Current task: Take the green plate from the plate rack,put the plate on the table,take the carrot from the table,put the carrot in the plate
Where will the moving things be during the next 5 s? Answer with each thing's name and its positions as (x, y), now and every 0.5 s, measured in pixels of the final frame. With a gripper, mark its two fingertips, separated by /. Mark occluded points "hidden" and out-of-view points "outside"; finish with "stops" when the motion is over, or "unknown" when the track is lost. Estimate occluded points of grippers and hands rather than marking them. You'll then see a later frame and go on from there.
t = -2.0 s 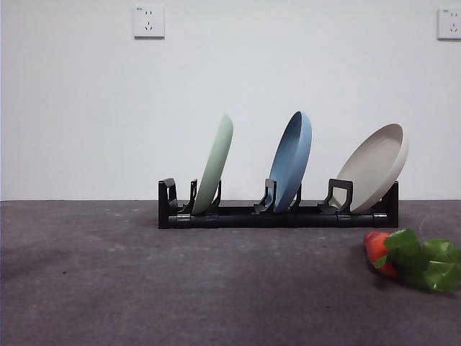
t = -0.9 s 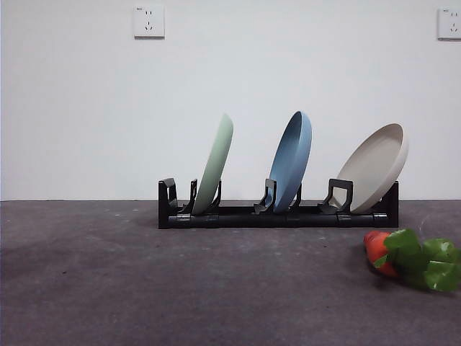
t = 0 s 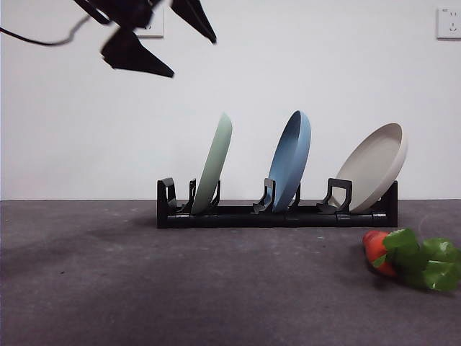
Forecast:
green plate: (213, 164) (213, 164) (214, 164) (216, 144) (203, 76) (162, 56) (202, 208) (224, 253) (226, 257) stops
left gripper: (174, 75)/(215, 43) (204, 127)/(241, 111) (219, 135)/(239, 131) (227, 110)/(237, 112) (229, 58)/(240, 60) outside (226, 206)/(231, 221) (246, 268)/(252, 289) (261, 278)/(267, 312) outside outside
right gripper: outside outside outside outside outside outside outside outside outside (357, 223)/(445, 230) (371, 258)/(413, 246)

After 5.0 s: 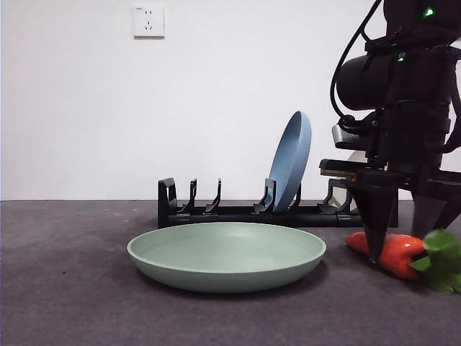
carrot with green leaves: (412, 259) (335, 171) (277, 227) (255, 249) stops
right gripper: (374, 262)/(416, 249) (299, 161)/(337, 155) (240, 226)/(278, 217) (217, 186)/(268, 192) (245, 73)/(311, 103) outside outside outside outside outside outside

